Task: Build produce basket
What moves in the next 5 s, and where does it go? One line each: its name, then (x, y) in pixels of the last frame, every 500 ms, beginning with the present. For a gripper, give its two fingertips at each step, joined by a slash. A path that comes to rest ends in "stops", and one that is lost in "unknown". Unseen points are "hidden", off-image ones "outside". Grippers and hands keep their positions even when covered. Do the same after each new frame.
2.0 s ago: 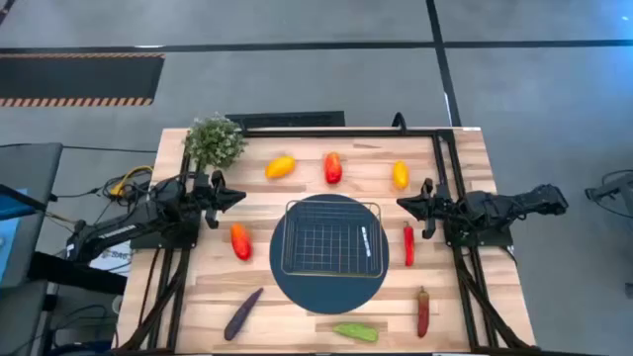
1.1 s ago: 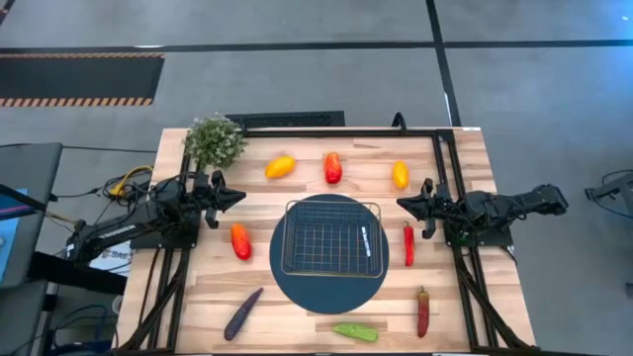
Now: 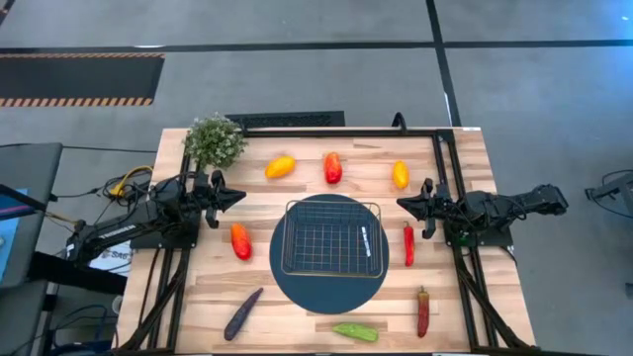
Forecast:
robot's left gripper: (246, 194)/(246, 194) (246, 191)/(246, 191) (243, 180)/(243, 180) (247, 191)/(246, 192) (239, 199)/(240, 201) (223, 221)/(230, 225) (234, 224)/(242, 228) (244, 223)/(252, 227) (239, 221)/(249, 224) (227, 233)/(238, 234) (236, 231)/(247, 232)
robot's right gripper: (397, 201)/(397, 199) (397, 201)/(397, 199) (406, 181)/(406, 179) (415, 173)/(415, 171) (425, 165)/(424, 160) (421, 167)/(420, 159) (426, 168)/(425, 160) stops

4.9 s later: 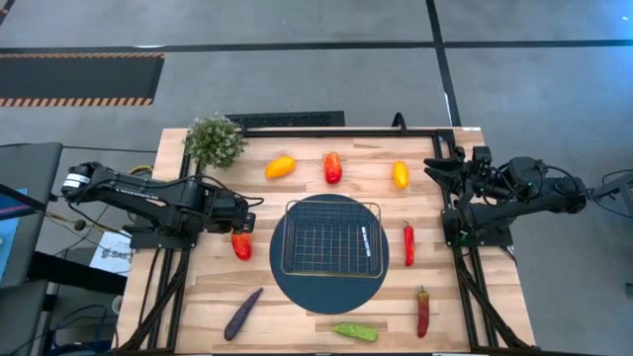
robot's left gripper: (232, 231)/(243, 232) (233, 232)/(244, 232) (234, 237)/(245, 237) (236, 236)/(247, 236) (228, 238)/(239, 239) (232, 238)/(243, 238) (242, 241)/(253, 241) (246, 240)/(248, 240) (245, 230)/(246, 230) (240, 225)/(240, 225) (243, 242)/(249, 252)

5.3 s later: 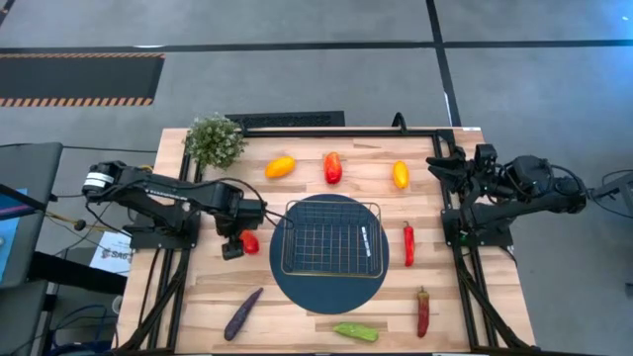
red-orange mango: (245, 238) (245, 238) (245, 238) (245, 238) (245, 238) (251, 238) (253, 231) (255, 221) (256, 212) (291, 203) (322, 228)
robot's left gripper: (232, 234)/(234, 249) (226, 211)/(233, 225) (238, 218)/(245, 232) (243, 225)/(236, 242) (238, 219)/(227, 233) (250, 226)/(238, 240) (251, 226)/(242, 241) (248, 230)/(246, 238) (247, 208)/(247, 218) (286, 190)/(286, 201) (312, 230)/(311, 239)

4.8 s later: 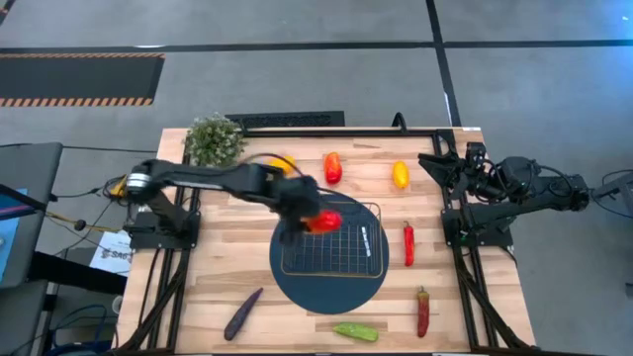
red-orange mango: (320, 222) (324, 237) (323, 236) (322, 235) (324, 234) (328, 234) (326, 234) (327, 237) stops
robot's left gripper: (311, 217)/(310, 227) (315, 231)/(314, 240) (314, 227)/(315, 236) (312, 228)/(312, 237) (313, 227)/(313, 240) (319, 226)/(318, 239) (314, 225)/(314, 239) (314, 220)/(314, 239) (313, 193)/(312, 210) (274, 160)/(281, 178) (228, 176)/(239, 189)
robot's right gripper: (419, 161)/(418, 155) (419, 161)/(418, 156) (418, 163)/(418, 157) (418, 163)/(418, 157) (418, 164)/(417, 158) (418, 164)/(417, 159) (418, 168)/(416, 162) (418, 169)/(416, 163) (412, 189)/(412, 185) (435, 227)/(442, 224) (422, 231)/(431, 228)

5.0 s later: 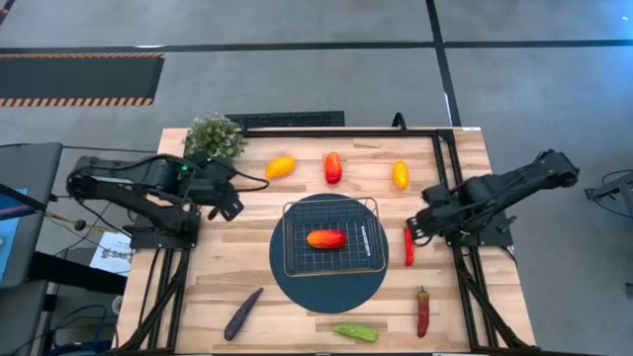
bright red chili pepper: (408, 244) (408, 244) (408, 244) (408, 244) (408, 244) (408, 244) (408, 244) hidden (413, 247) (419, 246) (369, 200)
robot's right gripper: (422, 231)/(431, 228) (411, 243)/(428, 241) (404, 248)/(420, 247) (398, 243)/(413, 242) (406, 242)/(421, 241) (405, 248)/(419, 247) (410, 244)/(424, 244) (404, 250)/(418, 249) (408, 251)/(417, 250) (418, 247)/(420, 247) (365, 206)/(366, 205)

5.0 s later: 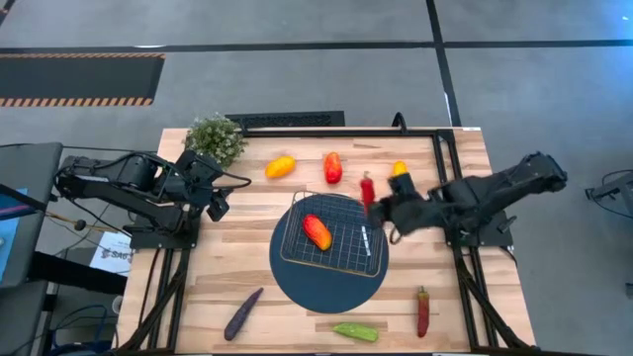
bright red chili pepper: (369, 200) (337, 230) (335, 242) (339, 245) (338, 247) (335, 247) stops
robot's right gripper: (365, 206)/(366, 205) (335, 234)/(336, 234) (333, 248)/(334, 248) (335, 249)/(336, 249) (334, 253)/(337, 251) (327, 253)/(333, 249) (327, 250)/(334, 245) (341, 244)/(347, 238) (377, 264)/(386, 259) (424, 313)/(439, 313) (414, 320)/(434, 320)

